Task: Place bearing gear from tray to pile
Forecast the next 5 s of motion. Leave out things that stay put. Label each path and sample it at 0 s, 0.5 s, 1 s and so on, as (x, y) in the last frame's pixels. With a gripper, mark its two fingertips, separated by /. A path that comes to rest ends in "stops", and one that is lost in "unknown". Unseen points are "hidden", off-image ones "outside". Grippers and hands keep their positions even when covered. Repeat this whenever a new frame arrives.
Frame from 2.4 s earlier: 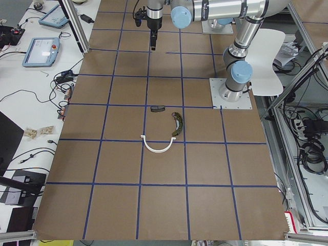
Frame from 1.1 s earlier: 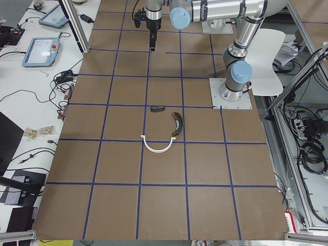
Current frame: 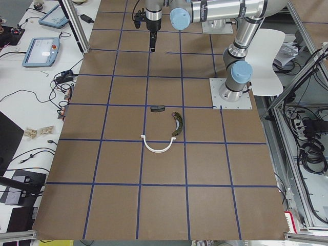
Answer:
robot's right gripper: outside outside outside outside outside (150, 2)/(151, 0) (151, 30)/(151, 28) (156, 51)/(156, 49) (148, 45)/(147, 38) (138, 10)/(137, 3) outside

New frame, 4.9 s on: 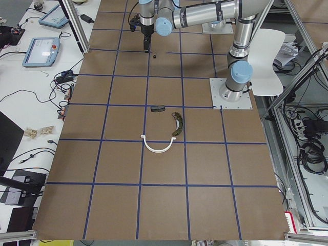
small black bearing gear: (154, 56) (154, 56) (154, 56) (154, 56) (152, 57) (150, 58) (147, 59) (141, 81) (144, 96) (152, 109) (158, 120)
small black bearing gear: hidden hidden hidden hidden hidden hidden hidden hidden (138, 2) (147, 28) (155, 50)
robot's left gripper: (147, 53)/(149, 44) (148, 54)/(150, 46) (149, 57)/(152, 49) (151, 59)/(154, 52) (152, 60)/(154, 54) (153, 58)/(154, 56) (147, 60)/(148, 58) (141, 81)/(142, 79) (147, 105)/(148, 102) (153, 117)/(154, 114) (158, 122)/(159, 118)
robot's right gripper: outside outside outside outside outside outside outside outside (138, 12)/(138, 10) (147, 40)/(147, 38) (157, 52)/(157, 50)

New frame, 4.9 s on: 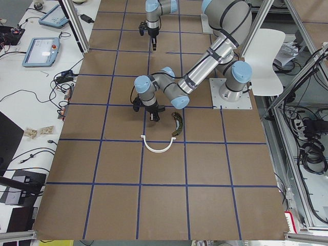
small black bearing gear: (155, 50) (156, 52) (157, 54) (157, 54) (157, 54) (157, 54) (157, 54) (157, 54) (157, 55) (155, 56) (150, 62)
robot's left gripper: (157, 121)/(158, 118) (158, 123)/(159, 118) (143, 112)/(146, 101) (135, 77)/(138, 66) (142, 59)/(145, 50) (149, 57)/(152, 49) (154, 58)/(157, 49) (156, 59)/(158, 51) (155, 59)/(157, 53) (155, 57)/(156, 55) (148, 59)/(149, 57)
robot's right gripper: (156, 50)/(155, 48) (156, 51)/(156, 47) (143, 25)/(142, 17) outside outside outside outside stops

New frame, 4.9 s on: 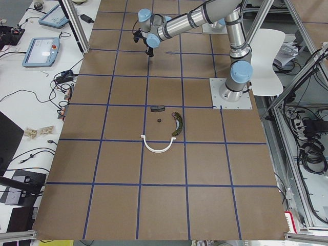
small black bearing gear: (152, 56) (144, 80) (142, 100) (148, 113) (153, 120) (156, 121) (159, 123) stops
robot's left gripper: (151, 57)/(152, 55) (140, 74)/(141, 72) (143, 106)/(144, 103) (149, 119)/(149, 115) (155, 122)/(155, 118) (158, 123)/(158, 120) (159, 123)/(160, 120) (159, 124)/(160, 120) (157, 127)/(159, 115) (146, 116)/(148, 104) (137, 80)/(140, 70)

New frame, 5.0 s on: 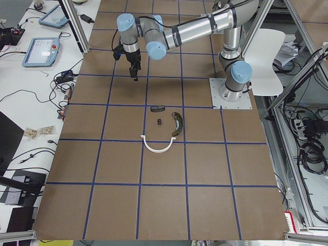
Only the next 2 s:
robot's left gripper: (137, 80)/(140, 69) (144, 50)/(147, 41) (149, 49)/(152, 39) (154, 49)/(156, 39) (157, 49)/(160, 38)

